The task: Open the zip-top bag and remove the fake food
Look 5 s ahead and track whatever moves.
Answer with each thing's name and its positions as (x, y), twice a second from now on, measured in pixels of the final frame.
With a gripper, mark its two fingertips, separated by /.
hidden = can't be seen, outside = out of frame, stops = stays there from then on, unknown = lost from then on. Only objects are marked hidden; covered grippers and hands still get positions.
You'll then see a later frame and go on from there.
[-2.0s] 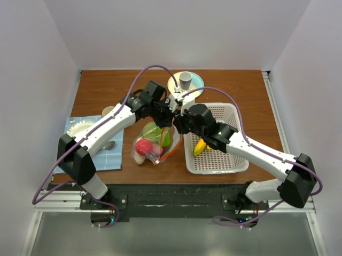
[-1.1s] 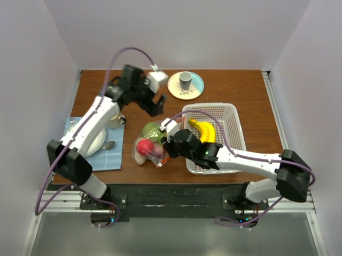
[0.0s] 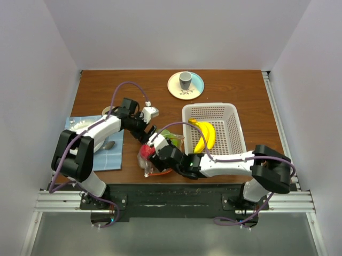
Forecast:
clear zip-top bag with orange zipper: (159, 152) (159, 153) (158, 152) (158, 153) (158, 153) (153, 149) (148, 147) (153, 149) stops
purple toy onion: hidden hidden hidden hidden hidden hidden (169, 157) hidden (211, 160) stops
red toy apple: (148, 151) (145, 147) (147, 147) (149, 146) (151, 145) (149, 146) (145, 151) (149, 152) (149, 152) (148, 152) (145, 151)
bright green toy starfruit: (172, 142) (172, 143) (172, 146) (174, 148) (174, 148) (167, 143) (158, 142) (160, 142) stops
pale green toy cabbage: (165, 139) (165, 140) (162, 139) (164, 139) (165, 139) (157, 134) (150, 130) stops
white toy radish with green leaves: (143, 157) (142, 156) (141, 155) (141, 154) (141, 152) (137, 146) (133, 142) (134, 146) (134, 146) (134, 146) (133, 143)
cream mug: (110, 114) (110, 114) (113, 119) (111, 116) (111, 117) (113, 120) (113, 120) hidden hidden hidden (113, 120)
robot's left gripper: (143, 133)/(152, 143) (149, 140)/(149, 140) (138, 121)/(138, 121) (147, 140)/(151, 146) (149, 141)/(149, 141) (135, 134)/(135, 134) (133, 131)/(133, 131) (133, 138)/(133, 138) (133, 138)/(133, 138) (133, 138)/(133, 138) (135, 132)/(135, 132)
robot's right gripper: (155, 160)/(164, 150) (153, 155)/(164, 144) (152, 160)/(162, 150) (154, 162)/(163, 153) (151, 162)/(160, 153) (159, 161)/(169, 152) (179, 151)/(191, 144) (197, 139)/(215, 135) (177, 149)/(190, 141) (164, 161)/(169, 155) (150, 165)/(163, 151)

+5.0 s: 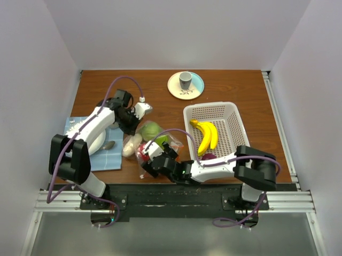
clear zip-top bag with orange zipper: (151, 149) (151, 140) (150, 146) (149, 143) (148, 152) (148, 153) (148, 153) (148, 152) (145, 150) (141, 151) (144, 150)
red toy apple: (145, 151) (146, 144) (145, 151) (151, 150) (149, 156) (149, 156) (149, 156) (148, 156) (145, 155) (141, 156) (146, 155)
bright green toy starfruit: (161, 143) (160, 139) (158, 144) (165, 144) (163, 150) (164, 149) (164, 149) (165, 148) hidden hidden hidden
pale green toy cabbage: (151, 132) (150, 122) (145, 129) (151, 125) (146, 135) stops
white toy radish with green leaves: (133, 143) (134, 138) (132, 143) (133, 138) (128, 145) stops
robot's left gripper: (134, 134)/(134, 134) (140, 128)/(140, 128) (136, 132)/(136, 132) (140, 135)/(140, 135) (134, 136)/(134, 136) (131, 137)/(131, 137) (131, 137)/(131, 137) (131, 138)/(131, 138) (132, 140)/(132, 140) stops
robot's right gripper: (150, 164)/(163, 150) (147, 163)/(161, 150) (152, 160)/(167, 148) (156, 161)/(171, 149) (160, 160)/(175, 148) (170, 163)/(176, 158) (162, 165)/(168, 160) (153, 165)/(165, 155) (142, 156)/(157, 145) (135, 160)/(149, 147) (140, 157)/(151, 147)

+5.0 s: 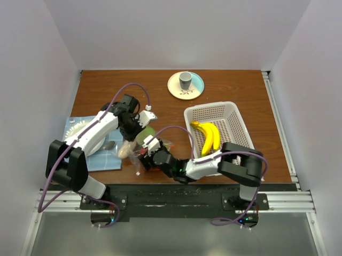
clear zip-top bag with orange zipper: (144, 150) (147, 152) (148, 153) (148, 153) (147, 152) (146, 152) (146, 151) (148, 151) (150, 153) (153, 151) (151, 158)
red toy apple: (146, 155) (173, 147) hidden (200, 132) stops
bright green toy starfruit: hidden (158, 153) (158, 153) (158, 153) (157, 152) hidden hidden (164, 145) (194, 145) hidden (230, 154)
pale green toy cabbage: (146, 137) (146, 137) (146, 137) (146, 137) (146, 137) (146, 137) (145, 137) (145, 137) (149, 137) (159, 143) (153, 156)
white toy radish with green leaves: (128, 147) (129, 148) (129, 149) (129, 149) (129, 149) (129, 149) (129, 149) (130, 148) (132, 145) (140, 140) (138, 148)
robot's left gripper: (133, 140)/(133, 140) (133, 141)/(133, 141) (134, 142)/(134, 142) (134, 142)/(134, 142) (134, 142)/(134, 142) (133, 141)/(133, 141) (133, 141)/(133, 141) (132, 140)/(132, 140) (133, 135)/(133, 135) (145, 130)/(145, 130) (138, 140)/(138, 140)
robot's right gripper: (141, 157)/(152, 147) (162, 154)/(174, 144) (197, 138)/(217, 136) (177, 149)/(195, 140) (155, 161)/(170, 148) (146, 162)/(161, 151) (150, 158)/(163, 150) (159, 152)/(166, 147) (203, 149)/(212, 148) (200, 146)/(220, 144) (172, 167)/(184, 159)

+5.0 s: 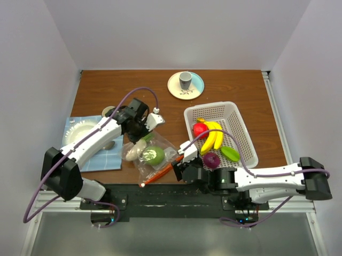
pale green toy cabbage: (153, 156) (152, 158) (152, 157) (152, 157) (152, 158) (152, 158) (152, 157) (152, 158) (151, 158) (147, 158) (142, 160)
white toy radish with green leaves: (138, 148) (137, 149) (137, 149) (137, 150) (137, 150) (137, 150) (137, 150) (137, 150) (137, 150) (133, 149) (131, 147)
robot's left gripper: (138, 140)/(138, 140) (136, 140)/(136, 140) (138, 143)/(138, 143) (138, 143)/(138, 143) (138, 143)/(138, 143) (138, 143)/(138, 143) (138, 143)/(138, 143) (138, 143)/(138, 143) (138, 143)/(138, 143) (139, 144)/(139, 144) (144, 147)/(144, 147)
robot's right gripper: (174, 165)/(186, 157) (163, 172)/(171, 166) (157, 173)/(171, 161) (156, 167)/(167, 157) (166, 170)/(168, 168) (161, 173)/(167, 167) (157, 168)/(163, 163) (162, 169)/(165, 166) (160, 169)/(163, 165) (146, 169)/(160, 156) (137, 169)/(151, 156)

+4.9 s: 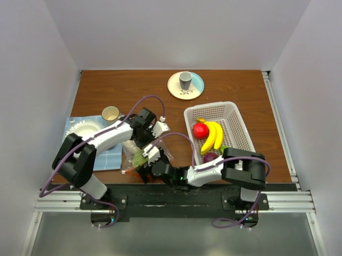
clear zip-top bag with orange zipper: (145, 158) (144, 158) (143, 156) (148, 155) (156, 145) (152, 150) (151, 148) (151, 147) (150, 148) stops
pale green toy cabbage: (142, 159) (141, 160) (155, 162) (193, 147) (218, 141) (226, 156) stops
white toy radish with green leaves: (131, 147) (131, 147) (133, 151) (136, 152) (144, 144) (144, 155) (142, 153) (142, 151) (141, 151) (139, 151) (137, 151)
robot's left gripper: (144, 146)/(144, 146) (144, 147)/(144, 147) (143, 148)/(143, 148) (141, 144)/(141, 144) (144, 131)/(144, 131) (138, 141)/(138, 141) stops
robot's right gripper: (139, 169)/(153, 157) (138, 166)/(147, 158) (156, 168)/(162, 161) (189, 158)/(198, 153) (203, 144)/(223, 144) (183, 158)/(202, 150) (168, 155)/(181, 146) (166, 156)/(176, 148) (168, 155)/(178, 148) (156, 156)/(167, 146) (146, 160)/(158, 148)

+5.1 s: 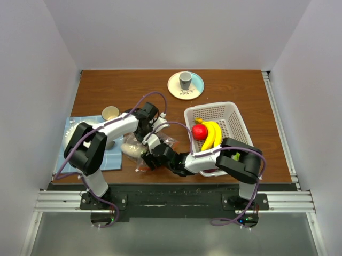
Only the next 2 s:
white toy radish with green leaves: (137, 151) (139, 150) (161, 155) (199, 126) (222, 118)
robot's left gripper: (141, 139)/(141, 139) (139, 141)/(139, 141) (138, 142)/(138, 142) (139, 139)/(139, 139) (142, 116)/(152, 131)
robot's right gripper: (146, 160)/(156, 150) (152, 155)/(152, 155) (173, 159)/(174, 159) (214, 132)/(214, 132) (212, 132)/(234, 133)

